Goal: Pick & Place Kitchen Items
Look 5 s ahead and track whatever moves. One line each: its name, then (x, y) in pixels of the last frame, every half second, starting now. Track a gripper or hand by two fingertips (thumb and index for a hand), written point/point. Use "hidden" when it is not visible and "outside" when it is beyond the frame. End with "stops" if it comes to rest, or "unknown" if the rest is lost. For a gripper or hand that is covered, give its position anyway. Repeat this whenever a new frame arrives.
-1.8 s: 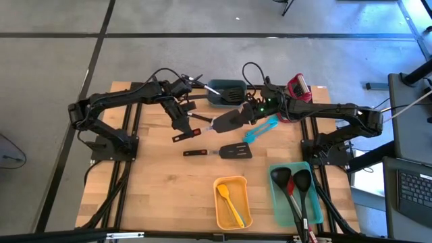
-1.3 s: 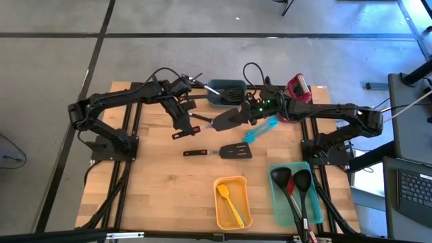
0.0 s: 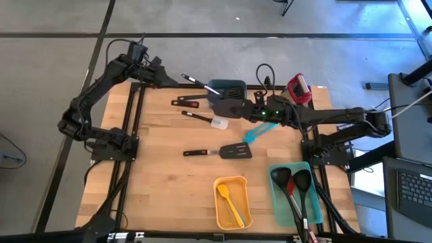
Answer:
black solid spatula with red band: (211, 106) (228, 99) (236, 90) (238, 91) (239, 92) (239, 93) (238, 96) (236, 99) (235, 100) (234, 99) (232, 96)
robot's left gripper: (176, 86)/(178, 84) (183, 86)/(186, 84) (202, 81)/(203, 78) (195, 71)/(195, 67) (202, 78)/(201, 74) (206, 81)/(206, 78) (207, 86)/(208, 82) (209, 92)/(210, 90) (213, 92)/(214, 90) (214, 94)/(214, 93) (214, 94)/(214, 93)
robot's right gripper: (230, 108)/(230, 108) (246, 103)/(246, 103) (253, 98)/(253, 98) (257, 96)/(257, 96) (255, 99)/(255, 99) (255, 100)/(255, 100) (254, 102)/(254, 102) (253, 104)/(253, 104) (253, 105)/(253, 105) (253, 105)/(253, 105) (255, 100)/(254, 102)

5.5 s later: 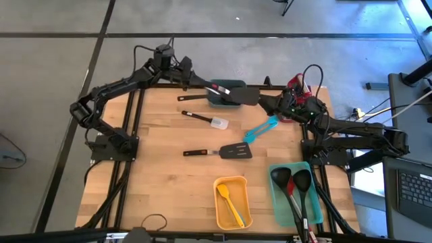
black solid spatula with red band: (229, 92) (219, 83) (231, 74) (217, 79) (220, 84) (223, 88) (222, 88) stops
hand on the left: outside outside (167, 234)/(161, 221) (167, 218)/(163, 205) (177, 219)/(172, 206) (185, 221)/(180, 208) (185, 223)/(182, 209) (182, 221)/(174, 206) (177, 219)/(170, 204) (171, 219)/(164, 204) (171, 217)/(164, 202)
robot's left gripper: (206, 84)/(207, 83) (198, 78)/(199, 77) (208, 65)/(209, 64) (201, 68)/(202, 67) (205, 73)/(206, 72) (210, 76)/(212, 76) (208, 78)/(210, 78) (203, 78)/(206, 78) (199, 77)/(204, 76) (193, 78)/(198, 78) (193, 77)/(198, 76)

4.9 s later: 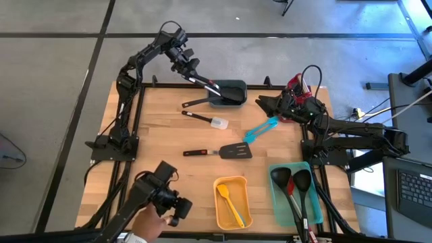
robot's left gripper: (192, 78)/(197, 78) (193, 67)/(198, 67) (198, 60)/(202, 59) (201, 57)/(204, 57) (203, 84)/(205, 87) (205, 94)/(208, 101) (191, 113)/(193, 119) (194, 132)/(196, 134) (198, 134)/(198, 135) (198, 133)/(198, 134) (198, 123)/(199, 124)
robot's right gripper: (258, 96)/(255, 100) (258, 96)/(255, 100) (259, 96)/(255, 100) (254, 117)/(252, 120) (251, 134)/(251, 138) (245, 142)/(248, 145) (232, 152)/(238, 152) (236, 155)/(244, 155) (242, 156)/(249, 150) (256, 135)/(259, 122) (260, 131)/(260, 119)

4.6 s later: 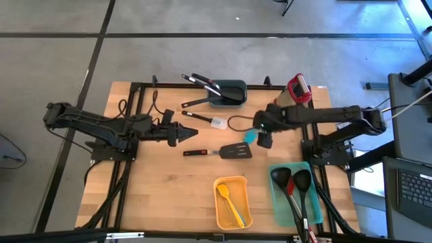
blue silicone spatula: (262, 126) (262, 126) (262, 126) (262, 126) (260, 128) (253, 131) (246, 135) stops
robot's left gripper: (198, 131)/(198, 132) (198, 123)/(199, 124) (198, 122)/(199, 123) (198, 120)/(199, 120) (198, 118)/(198, 118) (197, 117)/(198, 118) (198, 118)/(198, 119) (191, 135)/(193, 136) (197, 141)/(199, 142) stops
robot's right gripper: (258, 134)/(262, 121) (260, 133)/(259, 121) (259, 133)/(258, 122) (260, 132)/(259, 123) (257, 132)/(258, 128) (245, 130)/(246, 128) (239, 132)/(239, 132) (239, 132)/(239, 132) (243, 135)/(244, 134) (240, 140)/(244, 132) (240, 138)/(243, 131)

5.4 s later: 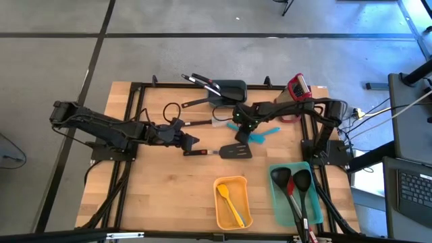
robot's left gripper: (197, 139)/(199, 140) (198, 139)/(200, 140) (198, 139)/(198, 138) (198, 139)/(198, 139) (199, 139)/(199, 138) (199, 139)/(199, 138) (208, 136)/(208, 137) (212, 137)/(213, 139) (227, 131)/(230, 138) (227, 128)/(229, 136) (227, 127)/(228, 135)

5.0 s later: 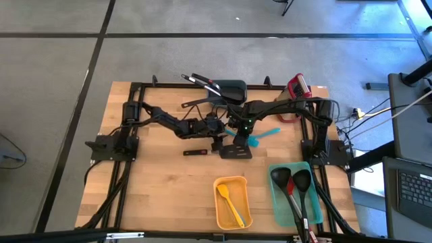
blue silicone spatula: (241, 137) (241, 137) (241, 137) (240, 135) (238, 134) (234, 137) (230, 142) (229, 141) (229, 139) (234, 145) (242, 156)
robot's left gripper: (227, 127)/(228, 135) (227, 129)/(229, 137) (227, 134)/(228, 140) (225, 140)/(225, 141) (222, 140)/(222, 141) (218, 140)/(218, 141) (216, 148)/(216, 149) (217, 141)/(217, 142) (215, 141)/(215, 141) (205, 138)/(205, 141) (200, 128)/(200, 131)
robot's right gripper: (240, 139)/(240, 138) (240, 140)/(240, 139) (240, 139)/(240, 139) (240, 140)/(241, 139) (235, 136)/(237, 129) (233, 140)/(233, 133) (236, 144)/(237, 137) (234, 145)/(234, 138) (234, 142)/(234, 138) (239, 143)/(240, 142) (250, 158)/(249, 158)

